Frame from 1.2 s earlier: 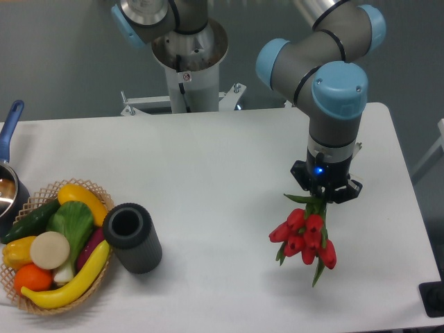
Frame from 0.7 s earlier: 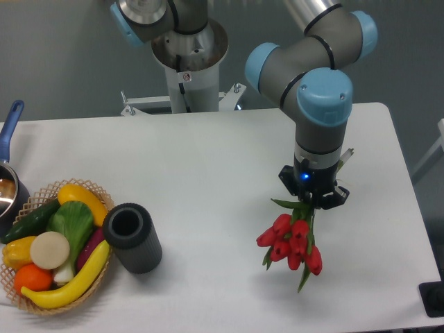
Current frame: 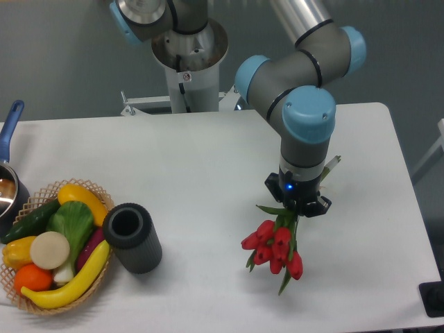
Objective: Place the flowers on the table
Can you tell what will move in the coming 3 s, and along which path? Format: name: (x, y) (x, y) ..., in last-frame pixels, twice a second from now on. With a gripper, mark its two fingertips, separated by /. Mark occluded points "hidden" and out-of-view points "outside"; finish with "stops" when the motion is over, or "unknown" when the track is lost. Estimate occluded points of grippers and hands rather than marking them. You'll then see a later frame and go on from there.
bouquet of red tulips: (281, 237) (264, 242) (247, 247) (241, 248) stops
gripper: (298, 217)/(290, 213) (284, 221)/(277, 216) (271, 223)/(261, 217) (266, 236)/(254, 227) (277, 236)/(255, 222) (300, 232)/(266, 212) (332, 216)/(294, 200)

